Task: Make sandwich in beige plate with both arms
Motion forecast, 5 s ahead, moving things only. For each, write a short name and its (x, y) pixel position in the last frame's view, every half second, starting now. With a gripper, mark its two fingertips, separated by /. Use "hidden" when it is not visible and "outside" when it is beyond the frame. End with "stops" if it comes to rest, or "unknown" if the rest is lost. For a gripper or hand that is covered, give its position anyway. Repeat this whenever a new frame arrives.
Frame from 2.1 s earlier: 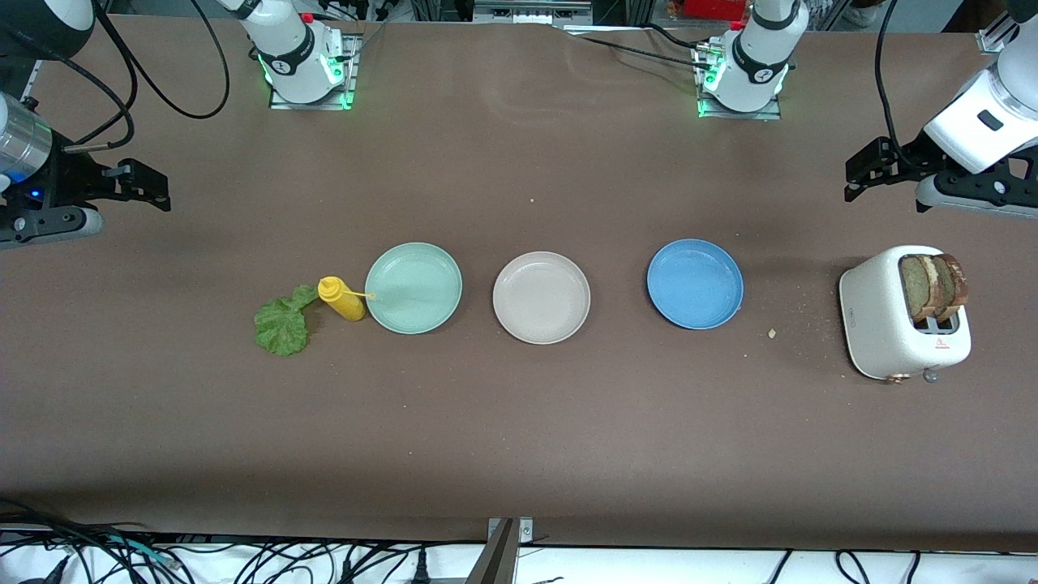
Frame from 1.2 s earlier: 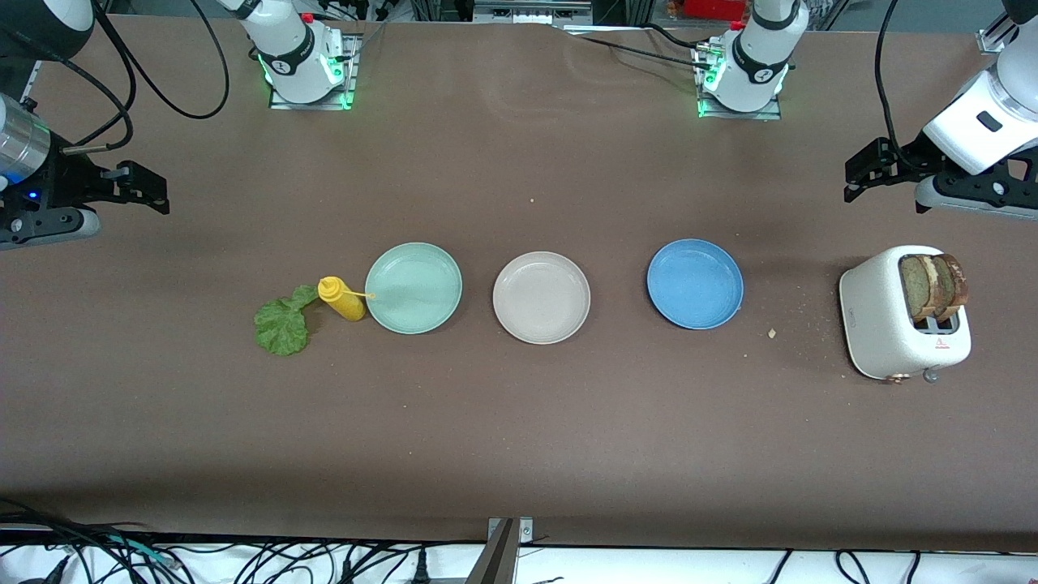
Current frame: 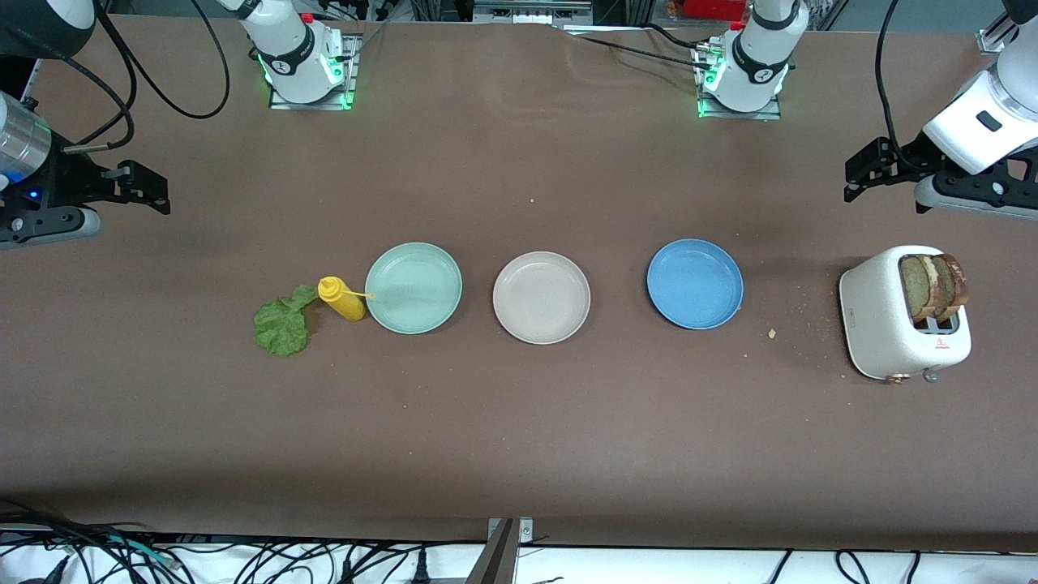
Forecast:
robot's left gripper: (849, 196)/(914, 206) (849, 196)/(915, 206) (849, 196)/(915, 206) (850, 196)/(915, 206) (850, 196)/(915, 206) (850, 196)/(916, 206) (851, 196)/(917, 206) (851, 196)/(917, 206) (863, 199)/(929, 207) (874, 223)/(933, 227) (918, 264)/(973, 264)
robot's right gripper: (96, 218)/(164, 208) (97, 218)/(164, 209) (103, 218)/(170, 207) (102, 217)/(170, 206) (104, 217)/(171, 206) (105, 217)/(173, 206) (109, 217)/(176, 206) (111, 217)/(178, 205) (123, 217)/(189, 204) (123, 215)/(190, 201) (135, 204)/(202, 189)

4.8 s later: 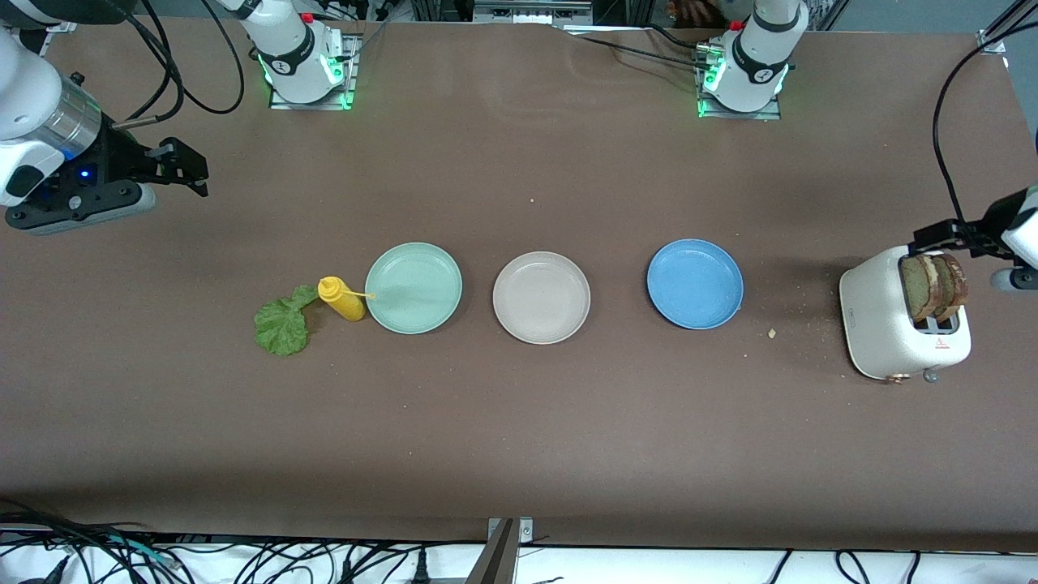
slice of bread: (916, 289) (916, 289) (917, 289) (922, 289) (929, 288) (913, 282) (772, 276) (674, 283) (589, 299) (539, 294) (532, 287)
robot's left gripper: (911, 250)/(968, 251) (904, 275)/(956, 275) (892, 277)/(945, 279) (909, 277)/(930, 278) (946, 271)/(951, 271) (929, 259)/(935, 260) (790, 259)/(795, 260) (691, 269)/(695, 269) (603, 289)/(606, 289) (551, 286)/(554, 286) (543, 278)/(546, 279)
robot's right gripper: (133, 207)/(200, 192) (134, 204)/(201, 189) (131, 205)/(199, 190) (136, 205)/(202, 190) (130, 205)/(196, 191) (125, 205)/(192, 191) (118, 206)/(184, 193) stops

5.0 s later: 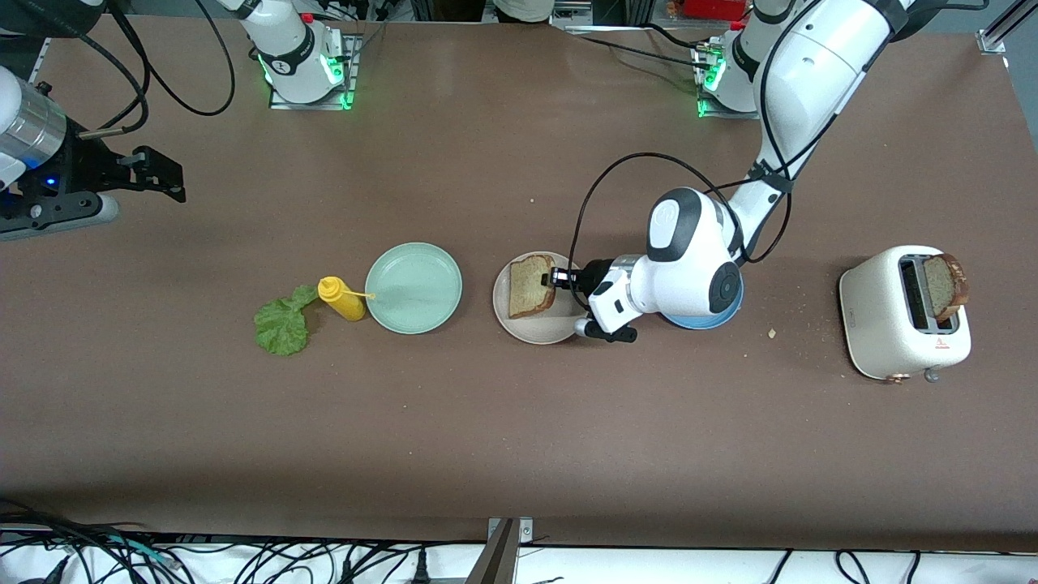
robot's left gripper: (543, 278)/(546, 279) (550, 286)/(569, 290) (588, 289)/(622, 300) (687, 297)/(729, 312) (771, 268)/(825, 284) (861, 241)/(928, 250) (862, 248)/(928, 258) (865, 252)/(930, 259) (856, 202)/(924, 210) stops
robot's right gripper: (113, 208)/(180, 197) (111, 210)/(177, 199) (104, 213)/(170, 204) (108, 219)/(173, 209) (130, 243)/(191, 233) (159, 260)/(216, 242) (236, 312)/(270, 270) (268, 328)/(277, 279) (300, 314)/(295, 269) (320, 316)/(312, 273) (332, 317)/(324, 275)

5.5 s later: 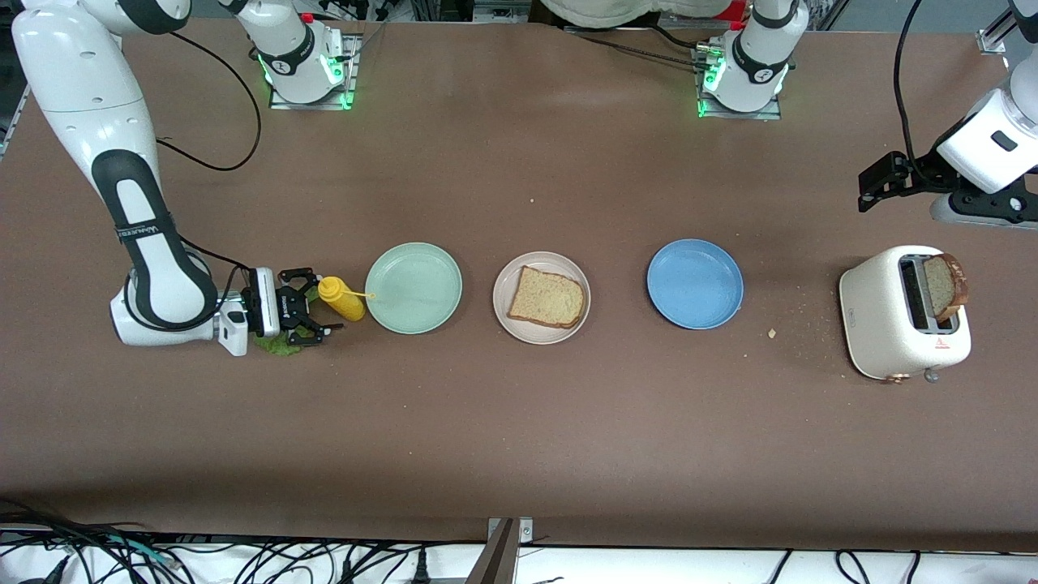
yellow mustard bottle: (341, 298) (338, 305) (339, 308) (368, 291) (446, 274) (473, 277) (468, 292) (473, 290) (459, 288) (416, 309) (367, 318)
robot's right gripper: (339, 323)/(333, 283) (352, 320)/(348, 293) (337, 321)/(336, 307) (353, 301)/(354, 292) (416, 273)/(418, 264) (453, 274)/(454, 267) (451, 296)/(452, 289) (456, 294)/(456, 287) (454, 290)/(457, 283) (417, 303)/(419, 294) (359, 317)/(360, 308)

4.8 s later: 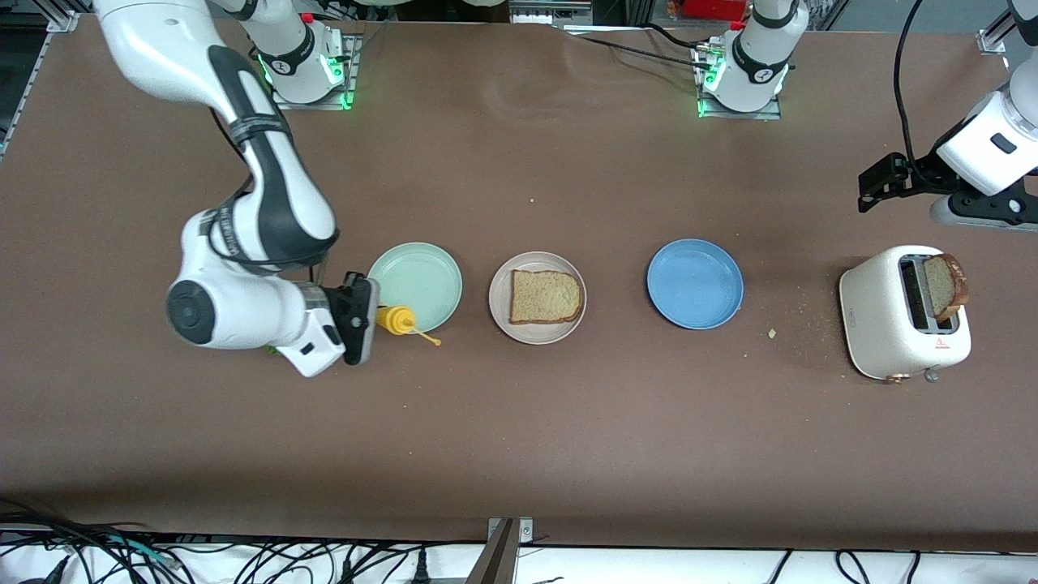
yellow mustard bottle: (394, 320) (338, 317) (328, 316) (336, 314) (344, 311) stops
green lettuce leaf: (285, 321) (285, 321) (285, 321) (285, 321) (285, 321) (285, 321) (285, 321) (285, 321) (285, 320) (291, 316) (285, 290)
robot's right gripper: (380, 318)/(381, 309) (334, 319)/(334, 310) (343, 320)/(341, 312) (348, 320)/(346, 312) (352, 315)/(350, 308) (356, 322)/(349, 300) (328, 338)/(317, 296) (279, 348)/(272, 306) (293, 349)/(289, 309) (291, 334)/(289, 320) (279, 299)/(278, 294)

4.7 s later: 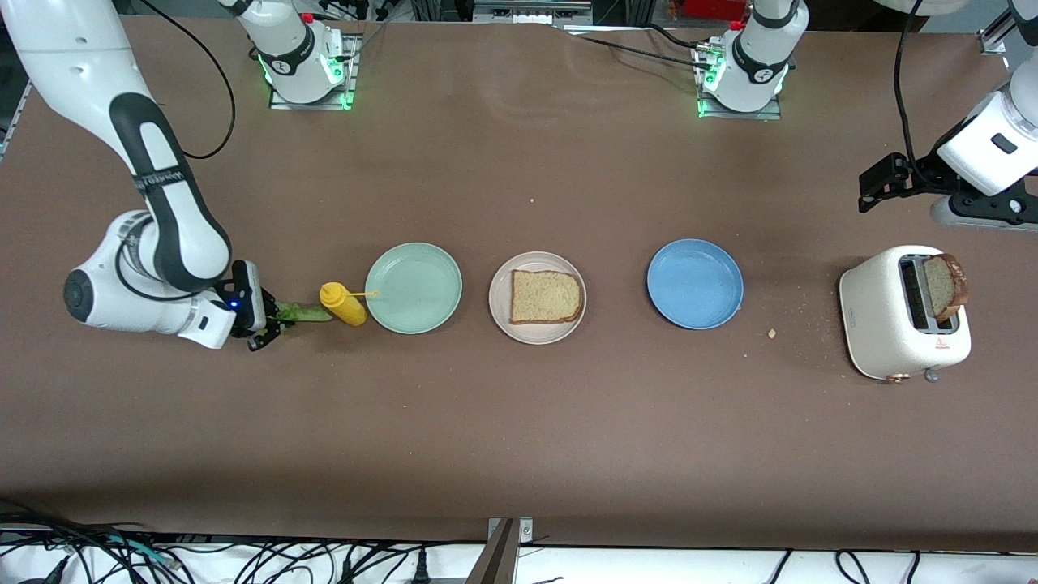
green lettuce leaf: (295, 313) (283, 276) (325, 221) (438, 237) hidden (548, 286) (550, 292) (549, 296) stops
robot's right gripper: (289, 324)/(287, 317) (272, 283)/(271, 277) (310, 232)/(309, 225) (423, 237)/(424, 231) (485, 252)/(487, 247) (529, 273)/(532, 269) (537, 285)/(540, 281) (530, 302)/(538, 289) (519, 319)/(544, 283) (509, 324)/(533, 288) (412, 345)/(447, 309)

